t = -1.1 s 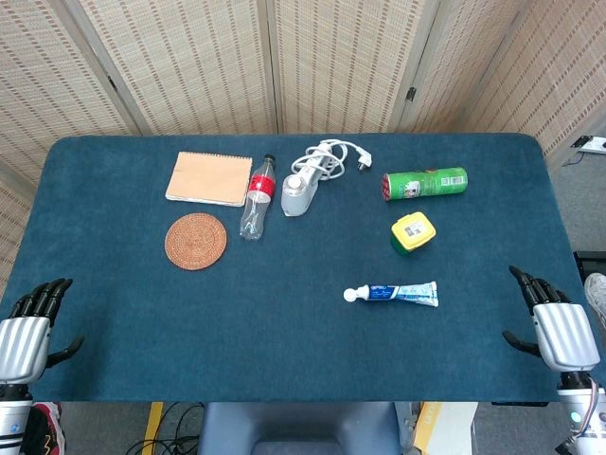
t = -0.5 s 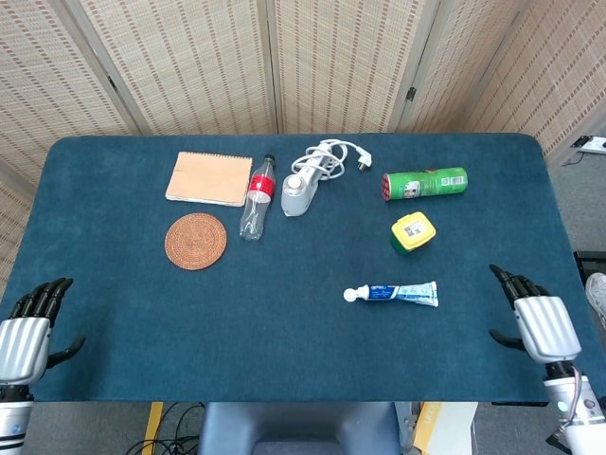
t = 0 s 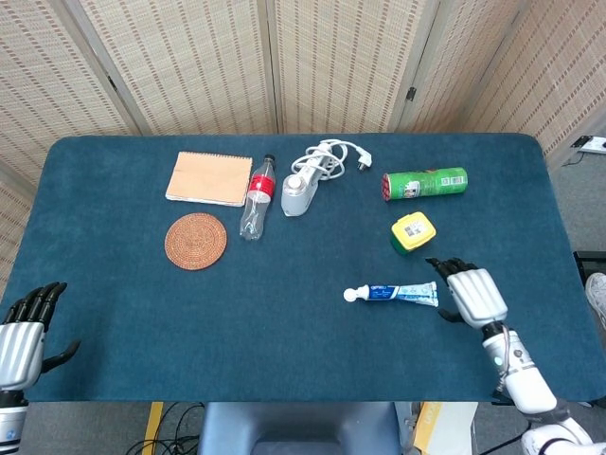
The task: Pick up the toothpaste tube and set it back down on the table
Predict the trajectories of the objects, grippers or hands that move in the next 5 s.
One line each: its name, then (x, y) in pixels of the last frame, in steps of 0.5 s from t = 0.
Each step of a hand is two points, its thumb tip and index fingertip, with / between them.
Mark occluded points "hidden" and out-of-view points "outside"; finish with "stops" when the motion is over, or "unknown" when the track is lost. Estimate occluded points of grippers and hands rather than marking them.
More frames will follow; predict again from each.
blue and white toothpaste tube: (394, 293) (394, 293) (394, 292) (386, 292) (368, 294) (325, 303) (280, 310) (242, 304) (223, 294) (210, 288) (207, 289)
left robot hand: (79, 341)/(66, 283) (76, 343)/(64, 286) (76, 344)/(63, 287) (81, 337)/(66, 280) (92, 320)/(73, 262) (130, 296)/(102, 236) (124, 264)/(149, 223) (144, 258)/(165, 217) (157, 252)/(172, 209) (169, 247)/(182, 205) (171, 242)/(184, 197)
right robot hand: (439, 311)/(426, 259) (404, 309)/(390, 270) (391, 304)/(379, 276) (384, 302)/(375, 280) (365, 303)/(358, 282) (324, 311)/(316, 289) (282, 318)/(275, 295) (247, 314)/(241, 290) (226, 303)/(223, 280) (212, 298)/(210, 273) (210, 300)/(207, 275)

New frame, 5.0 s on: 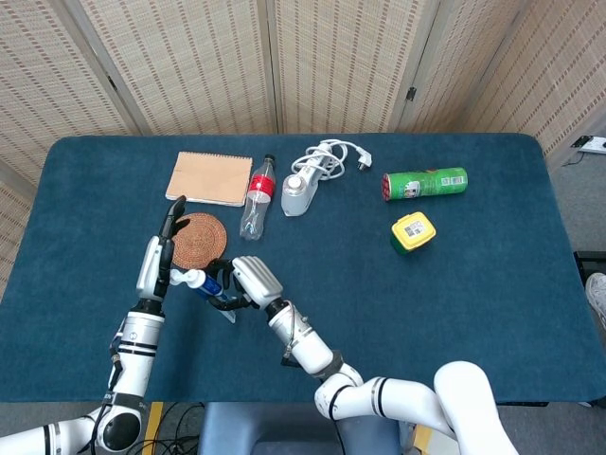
blue and white toothpaste tube: (207, 289) (207, 296) (216, 297) (219, 299) (217, 303) (218, 304) (227, 300) (287, 290) (318, 289) (327, 291) (327, 291)
left robot hand: (171, 242)/(184, 197) (183, 243)/(194, 196) (198, 254)/(206, 203) (209, 265)/(216, 210) (218, 272)/(225, 216) (224, 277)/(229, 223) (210, 271)/(217, 217) (195, 270)/(201, 219) (185, 267)/(189, 219) (174, 264)/(175, 218) (155, 275)/(127, 219)
right robot hand: (210, 300)/(207, 275) (206, 306)/(202, 280) (212, 306)/(205, 280) (214, 305)/(207, 281) (210, 308)/(203, 284) (211, 309)/(202, 285) (222, 306)/(213, 282) (283, 299)/(268, 279) (322, 291)/(297, 265) (340, 282)/(307, 243) (415, 267)/(400, 217)

